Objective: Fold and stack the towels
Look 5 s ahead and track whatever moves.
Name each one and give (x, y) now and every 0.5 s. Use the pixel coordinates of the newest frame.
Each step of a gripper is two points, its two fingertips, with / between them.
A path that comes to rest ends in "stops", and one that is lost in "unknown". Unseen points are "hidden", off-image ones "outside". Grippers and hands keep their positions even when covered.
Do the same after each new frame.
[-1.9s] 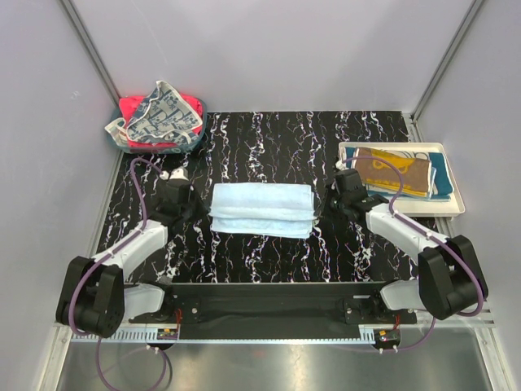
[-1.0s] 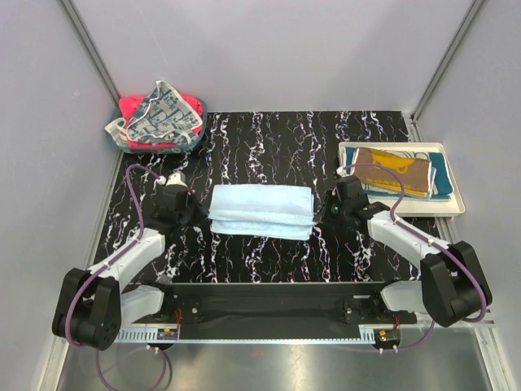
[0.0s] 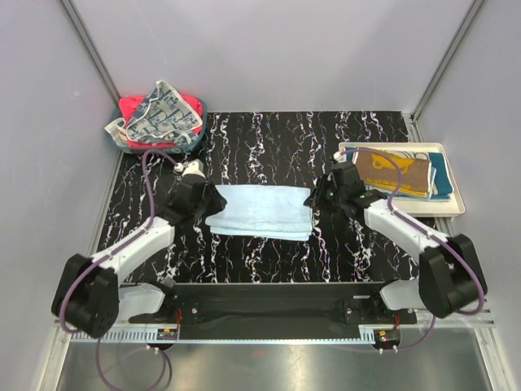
light blue towel: (261, 212) (263, 214) (263, 215) (262, 216) (264, 215) (281, 209) (314, 185) (342, 163) (345, 150) (363, 151) (380, 161)
robot's left gripper: (220, 202)/(224, 201) (224, 226)/(228, 225) (224, 218)/(228, 217) (222, 204)/(228, 202) (221, 206)/(227, 205) (218, 205)/(224, 205) (218, 205)/(224, 205) (219, 206)/(226, 206) (220, 207)/(227, 207) stops
robot's right gripper: (306, 204)/(310, 205) (306, 233)/(310, 234) (306, 208)/(318, 212) (306, 219)/(318, 222) (304, 220)/(308, 221) (322, 201)/(322, 201) (347, 159)/(347, 159) (360, 130)/(360, 130) (363, 115)/(363, 115) (388, 107)/(388, 107) (430, 141)/(430, 141)

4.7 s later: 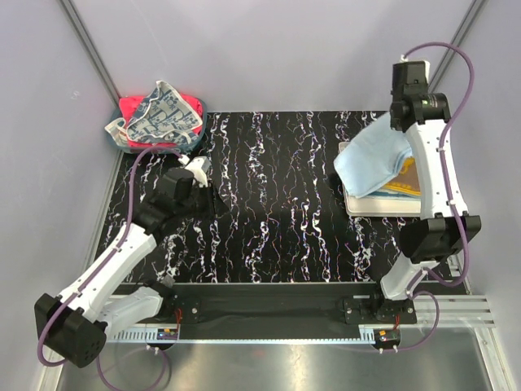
light blue towel: (375, 156) (384, 166) (389, 169) (390, 167) stops
robot's left gripper: (222, 209)/(228, 209) (224, 210)/(230, 210) (225, 213)/(230, 213) (226, 215)/(231, 215) (226, 217)/(232, 217) (222, 205)/(230, 204) (177, 140)/(186, 132) (164, 138)/(172, 128) (161, 140)/(168, 129) (158, 141)/(164, 131) (155, 136)/(161, 124)
robot's right gripper: (409, 125)/(409, 125) (428, 150)/(428, 150) (428, 168)/(428, 168) (443, 154)/(443, 154) (431, 149)/(451, 155) (363, 145)/(384, 153) (301, 176)/(321, 178) (297, 176)/(317, 178) (296, 177)/(315, 179) (295, 178)/(314, 180) (294, 180)/(312, 182)

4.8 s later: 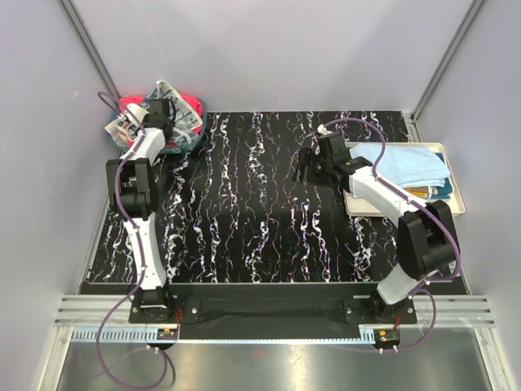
blue and cream patterned towel: (163, 117) (163, 117) (164, 117) (176, 110) (195, 96) (219, 86) (242, 105) (249, 171) (251, 187) stops
robot's left gripper: (157, 140)/(163, 129) (158, 135)/(164, 123) (164, 133)/(165, 132) (162, 102)/(162, 102) (184, 82)/(184, 82) (221, 29)/(221, 29) (227, 11)/(227, 11) (236, 107)/(241, 104) (218, 138)/(233, 130) (203, 232)/(219, 225) (214, 221)/(225, 216)
robot's right gripper: (294, 179)/(313, 181) (293, 183)/(311, 185) (293, 184)/(311, 186) (293, 184)/(311, 187) (293, 183)/(311, 185) (293, 179)/(311, 181) (296, 158)/(315, 161) (292, 167)/(311, 170) (286, 194)/(303, 196) (287, 223)/(300, 224) (285, 218)/(298, 220)

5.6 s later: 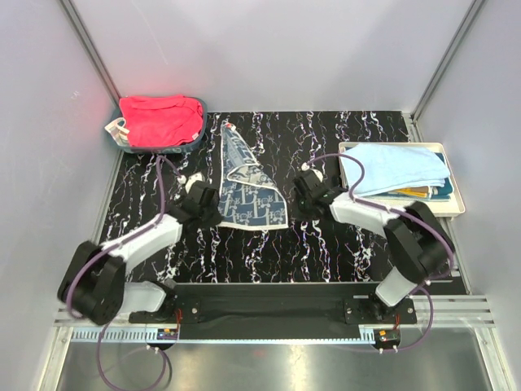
blue and cream patterned towel: (247, 190) (242, 195) (238, 201) (236, 204) (237, 204) (239, 204) (240, 204) (241, 200) (244, 176) (253, 163) (265, 130)
robot's left gripper: (220, 218)/(220, 218) (218, 206)/(218, 206) (211, 236)/(211, 236) (211, 236)/(211, 236) (212, 236)/(212, 236) (211, 238)/(211, 238) (212, 239)/(212, 239) (214, 229)/(214, 229) (206, 152)/(206, 152) (202, 109)/(202, 109) (223, 60)/(223, 60)
robot's right gripper: (293, 217)/(293, 217) (283, 211)/(290, 212) (264, 245)/(274, 244) (272, 243)/(285, 242) (271, 241)/(286, 239) (271, 237)/(286, 237) (272, 235)/(278, 234) (280, 232)/(280, 232) (286, 148)/(286, 148) (302, 115)/(302, 115) (310, 69)/(310, 69)

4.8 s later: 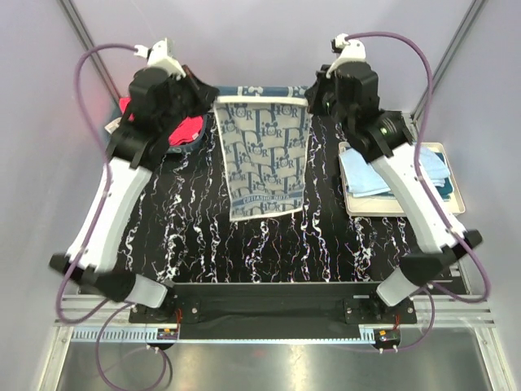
blue and cream patterned towel: (263, 149) (269, 93) (265, 168) (266, 198) (266, 212) (266, 213) (266, 213) (266, 213) (266, 212) (266, 211) (265, 191)
robot's left gripper: (215, 89)/(215, 89) (221, 59)/(221, 59) (239, 205)/(239, 205) (235, 248)/(235, 248) (220, 229)/(230, 225) (227, 150)/(236, 146) (234, 149)/(243, 145) (235, 146)/(243, 144) (241, 147)/(242, 147) (238, 146)/(238, 146) (238, 116)/(238, 116)
robot's right gripper: (308, 92)/(308, 92) (311, 59)/(311, 59) (305, 193)/(305, 193) (294, 254)/(294, 254) (299, 230)/(310, 232) (306, 144)/(314, 147) (302, 150)/(309, 152) (296, 147)/(304, 148) (300, 148)/(302, 148) (303, 148)/(303, 148) (306, 127)/(306, 127)

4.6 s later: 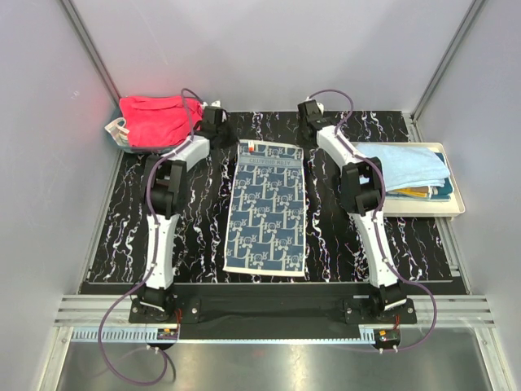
blue and cream patterned towel: (266, 211) (265, 184) (264, 191) (263, 202) (261, 212) (261, 214) stops
robot's left gripper: (238, 141)/(238, 141) (238, 112)/(238, 112) (233, 127)/(233, 127) (231, 162)/(231, 162) (225, 182)/(225, 182) (220, 189)/(220, 189) (218, 193)/(218, 193) (216, 202)/(216, 202) (217, 214)/(217, 214) (215, 209)/(215, 209) (216, 216)/(216, 216)
robot's right gripper: (303, 146)/(303, 146) (308, 122)/(308, 122) (306, 133)/(306, 133) (299, 170)/(299, 170) (297, 186)/(297, 186) (300, 195)/(300, 195) (299, 201)/(299, 201) (296, 209)/(296, 209) (295, 220)/(295, 220) (297, 217)/(297, 217) (297, 222)/(297, 222)

